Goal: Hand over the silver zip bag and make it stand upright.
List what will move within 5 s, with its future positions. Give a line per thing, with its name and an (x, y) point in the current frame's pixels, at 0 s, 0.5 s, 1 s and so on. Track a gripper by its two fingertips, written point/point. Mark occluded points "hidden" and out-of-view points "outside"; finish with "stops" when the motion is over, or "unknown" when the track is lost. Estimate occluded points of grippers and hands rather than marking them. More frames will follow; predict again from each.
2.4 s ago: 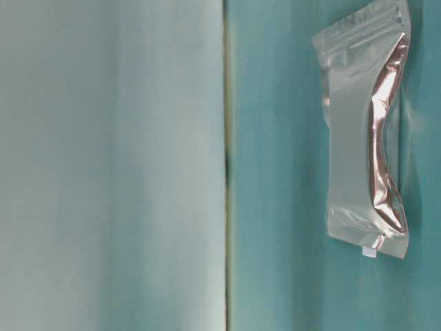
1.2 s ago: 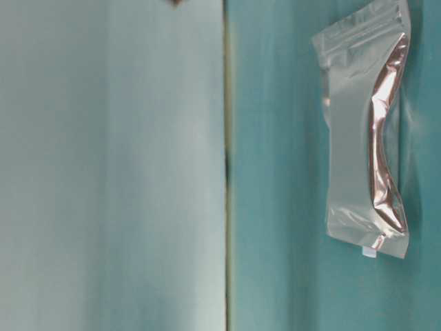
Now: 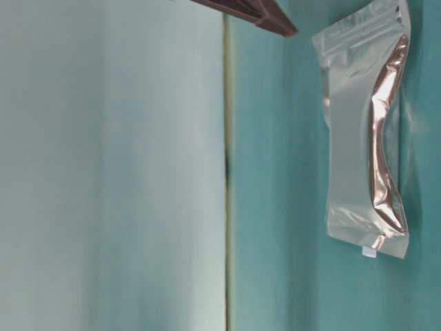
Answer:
silver zip bag: (364, 132) (364, 132) (364, 132) (364, 133) (363, 133) (356, 135) (317, 146) (282, 135) (247, 124) (232, 129) (228, 139)
left gripper: (295, 33)/(341, 0) (331, 42)/(375, 12) (334, 75)/(371, 43) (341, 78)/(372, 51) (368, 71)/(372, 66) (353, 73)/(356, 70) (277, 93)/(280, 90) (228, 106)/(230, 102) (180, 118)/(180, 115) (159, 130)/(158, 127) (158, 137)/(157, 134)

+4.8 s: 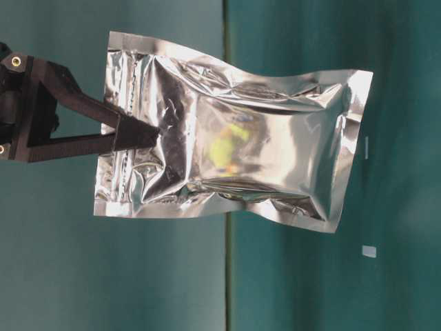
silver zip bag: (230, 139) (226, 139) (225, 137) (237, 131) (251, 138) (251, 140) (254, 142) (255, 143) (256, 144) stops
left gripper: (158, 137)/(158, 134) (158, 137)/(157, 134) (161, 136)/(160, 133) (173, 131)/(172, 129) (188, 139)/(187, 137) (190, 140)/(189, 138) (196, 143)/(195, 141) (199, 146)/(197, 144) (202, 149)/(200, 147) (205, 150)/(203, 148) (208, 149)/(206, 147)
right gripper: outside outside outside outside outside (255, 325)/(228, 319) (303, 287)/(274, 274) (314, 222)/(282, 216) (324, 158)/(290, 158) (328, 132)/(295, 136) (328, 133)/(298, 136)

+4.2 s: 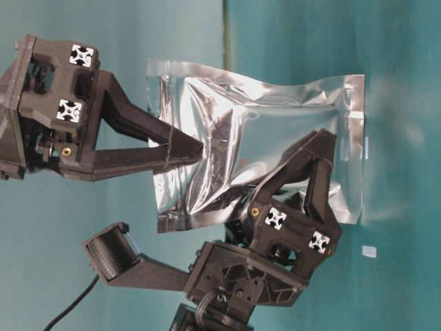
left gripper: (203, 150)/(201, 148) (206, 149)/(204, 148) (209, 148)/(207, 147) (212, 148)/(210, 146) (220, 139)/(202, 153) (175, 159)/(173, 159) (97, 86)/(90, 85) (71, 22)/(63, 6) outside outside outside
right gripper: (329, 132)/(294, 135) (328, 133)/(296, 136) (328, 134)/(299, 137) (327, 134)/(301, 137) (327, 134)/(301, 137) (328, 136)/(303, 139) (329, 137)/(307, 139) stops

